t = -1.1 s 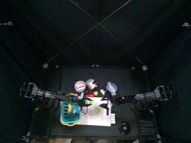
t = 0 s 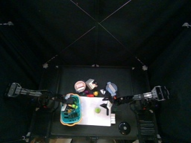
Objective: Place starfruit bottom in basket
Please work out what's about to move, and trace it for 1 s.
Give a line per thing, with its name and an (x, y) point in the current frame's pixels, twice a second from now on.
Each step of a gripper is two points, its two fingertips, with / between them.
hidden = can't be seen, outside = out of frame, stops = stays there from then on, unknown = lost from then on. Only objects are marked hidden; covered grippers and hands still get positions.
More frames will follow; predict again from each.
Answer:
green starfruit piece: (75, 107) (73, 108) (73, 110)
robot's left gripper: (77, 104)/(75, 110) (77, 101)/(75, 108) (78, 99)/(76, 106)

